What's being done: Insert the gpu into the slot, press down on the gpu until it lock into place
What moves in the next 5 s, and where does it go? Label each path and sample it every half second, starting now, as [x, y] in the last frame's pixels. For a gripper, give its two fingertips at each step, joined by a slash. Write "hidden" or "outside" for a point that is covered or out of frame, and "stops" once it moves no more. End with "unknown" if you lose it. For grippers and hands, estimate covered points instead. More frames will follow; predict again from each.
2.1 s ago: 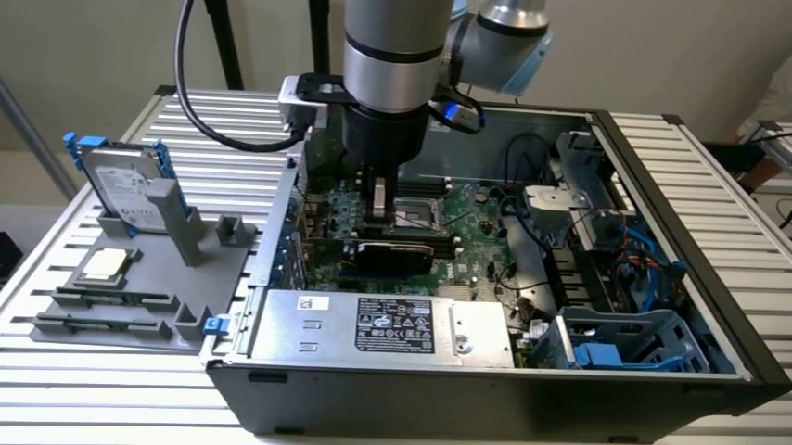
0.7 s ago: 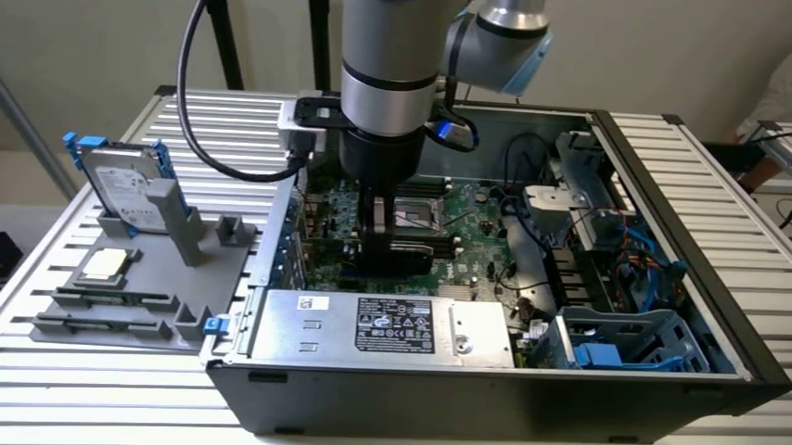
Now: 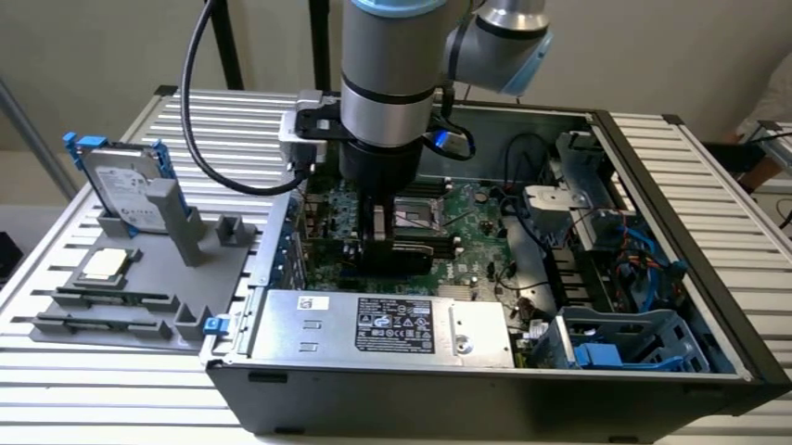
gripper: [366, 233]/[368, 262] [363, 237]/[365, 266] [363, 243]/[364, 262] stops

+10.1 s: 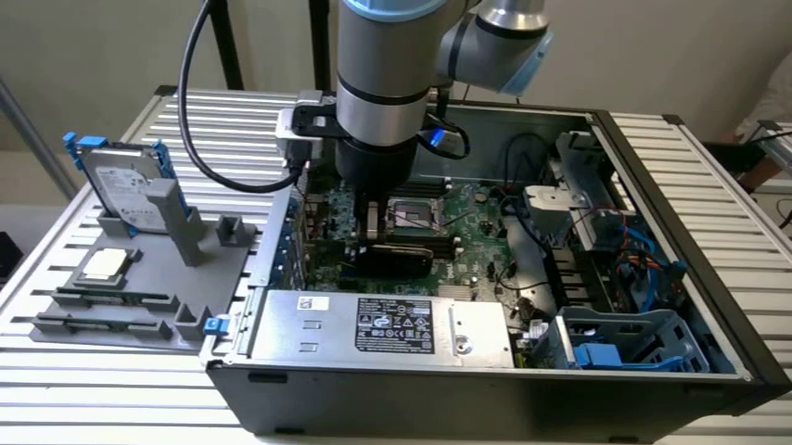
gripper: [364, 241]/[364, 242] [364, 240]/[364, 241] [363, 234]/[363, 234] [358, 231]/[358, 232] [350, 234]/[350, 235] [344, 238]/[344, 239] [339, 239]/[339, 239] [333, 238]/[333, 238] [327, 236]/[327, 237] [322, 233]/[322, 234] [318, 229]/[318, 229]

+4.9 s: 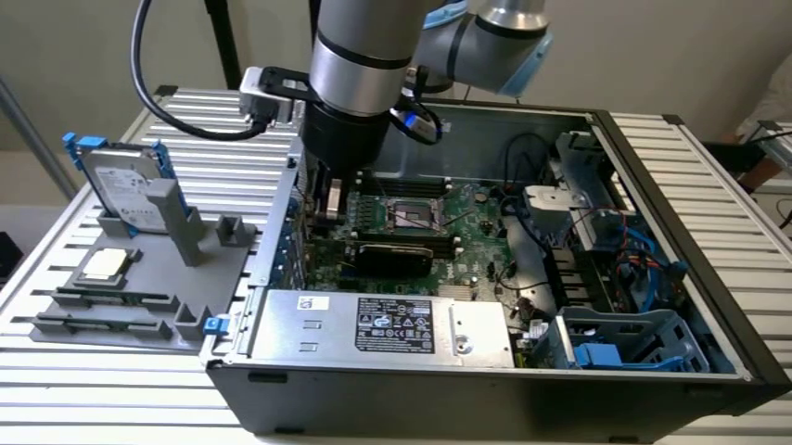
gripper: [319, 229]/[319, 230] [313, 226]/[313, 227] [307, 224]/[307, 225] stops

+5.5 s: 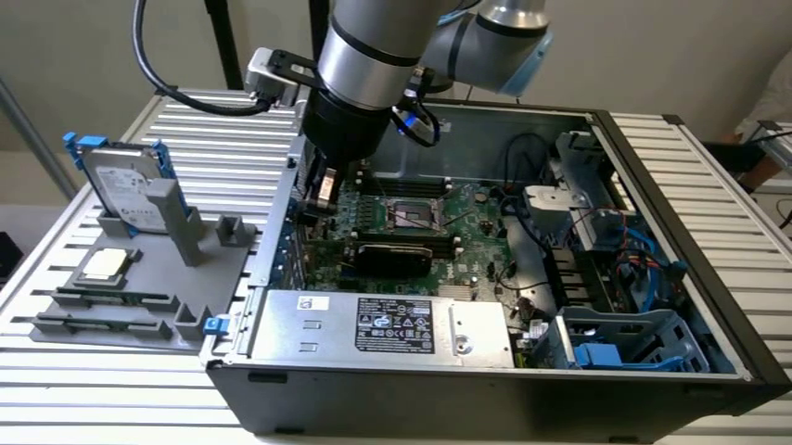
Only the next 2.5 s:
gripper: [306, 220]/[306, 220] [309, 217]/[309, 218] [323, 215]/[323, 215] [337, 216]/[337, 216] [355, 219]/[355, 219] [373, 221]/[373, 222]

